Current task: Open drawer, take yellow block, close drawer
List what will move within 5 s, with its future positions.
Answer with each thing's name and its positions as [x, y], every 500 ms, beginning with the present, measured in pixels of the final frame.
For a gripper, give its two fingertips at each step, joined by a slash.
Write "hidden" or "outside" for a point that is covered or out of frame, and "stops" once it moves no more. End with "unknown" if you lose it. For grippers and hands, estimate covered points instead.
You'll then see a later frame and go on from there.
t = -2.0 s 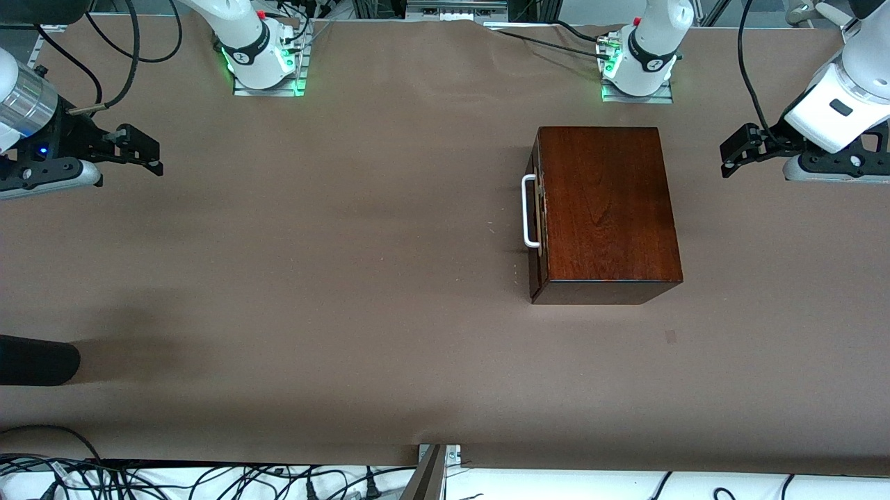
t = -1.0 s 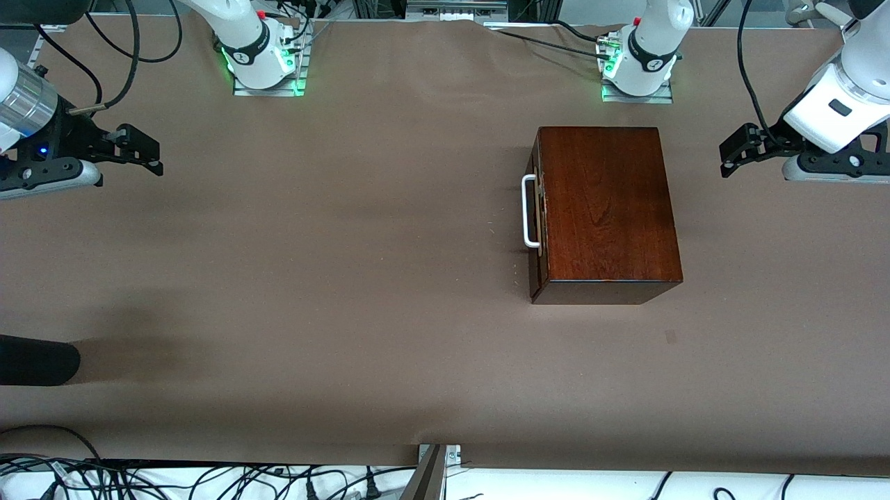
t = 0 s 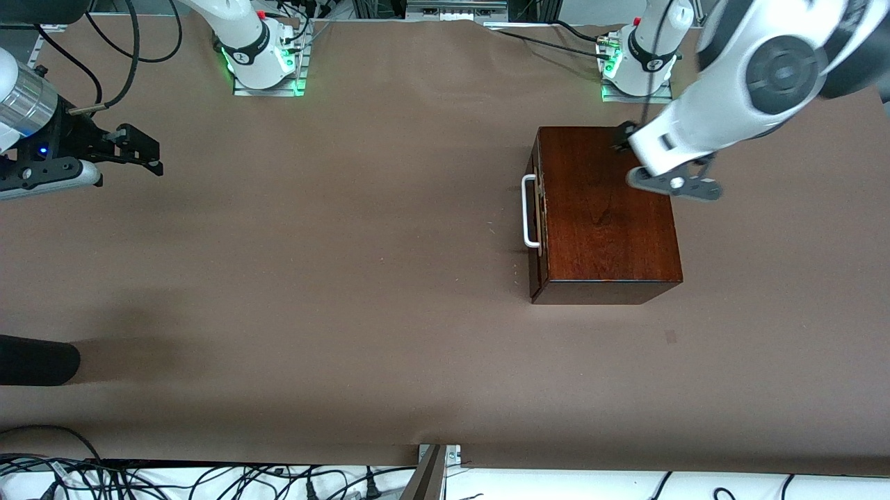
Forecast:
wooden drawer with white handle: [592, 212] [592, 212] [592, 212] [592, 212] [592, 212] [586, 212] [569, 212] [559, 212] [550, 212] stops
robot's left gripper: [620, 148]/[670, 158] [509, 168]/[555, 172] [481, 192]/[522, 190] [491, 206]/[531, 203] [493, 213]/[532, 209] [490, 217]/[527, 213] [470, 217]/[508, 213] [456, 216]/[494, 213] [444, 215]/[481, 213] stops

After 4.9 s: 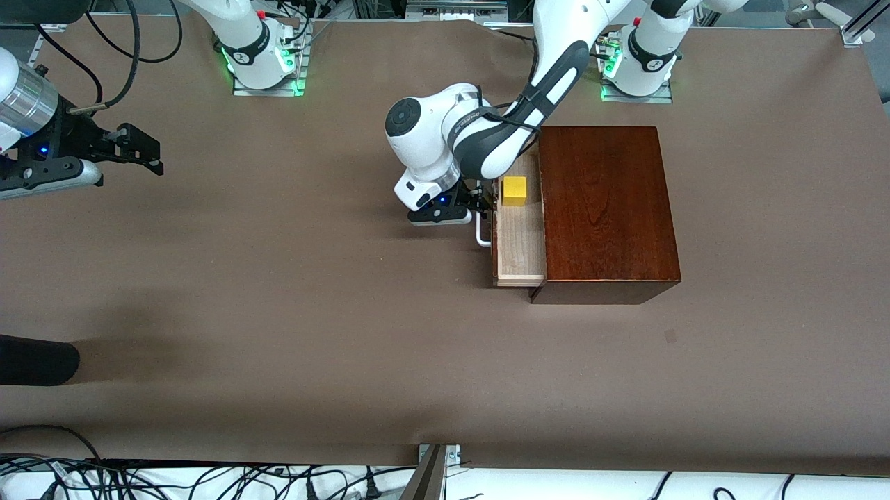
robot's left gripper: [446, 217]/[482, 215] [440, 209]/[476, 206] [448, 190]/[490, 186] [587, 219]/[642, 206] [704, 236]/[761, 233] [743, 207]/[803, 208] [733, 179]/[790, 180] stops
robot's right gripper: [104, 181]/[159, 171] [103, 181]/[159, 171] [104, 180]/[159, 171] [127, 180]/[182, 167] [218, 166]/[267, 142] [355, 154]/[390, 120] [461, 165]/[477, 127] [497, 187]/[503, 150] [508, 203]/[510, 168] [509, 207]/[510, 173] [509, 214]/[509, 182]

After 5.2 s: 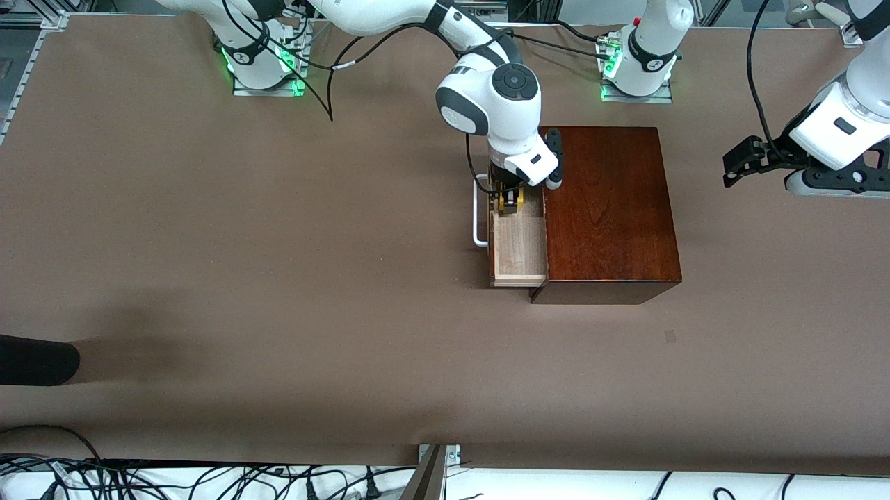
wooden drawer with white handle: [542, 212] [542, 212] [542, 212] [542, 212] [542, 212] [542, 212] [542, 212] [543, 212] [554, 212] [580, 212] [588, 212]
yellow block: [510, 190] [508, 194] [441, 214] [372, 232] [277, 241] [205, 249] [229, 253] [249, 256] stops
robot's left gripper: [729, 180]/[786, 183] [729, 180]/[786, 183] [728, 180]/[786, 183] [686, 157]/[743, 166] [555, 126]/[599, 152] [427, 127]/[461, 162] [423, 188]/[436, 228] [442, 200]/[446, 238] [480, 193]/[478, 232] [522, 210]/[515, 249] [526, 207]/[519, 246]
robot's right gripper: [510, 211]/[510, 189] [513, 206]/[515, 185] [486, 204]/[493, 181] [356, 247]/[377, 222] [219, 271]/[247, 249] [191, 253]/[218, 241] [220, 260]/[244, 253] [238, 258]/[260, 254] [245, 259]/[266, 256] [246, 261]/[268, 257] [224, 261]/[262, 254]

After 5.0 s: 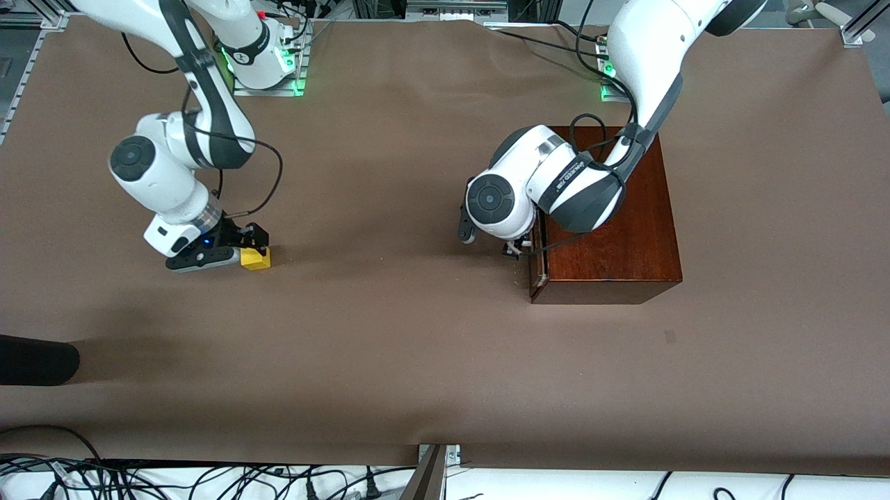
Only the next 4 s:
robot's left gripper: [527, 207]/[519, 246] [539, 203]/[533, 243] [537, 202]/[536, 243] [532, 196]/[538, 238] [584, 168]/[601, 215] [666, 175]/[700, 221] [684, 172]/[741, 194] [737, 175]/[798, 186] [750, 169]/[809, 171]
robot's right gripper: [222, 259]/[261, 252] [179, 227]/[225, 217] [119, 189]/[173, 176] [101, 185]/[157, 172] [92, 185]/[150, 172] stops

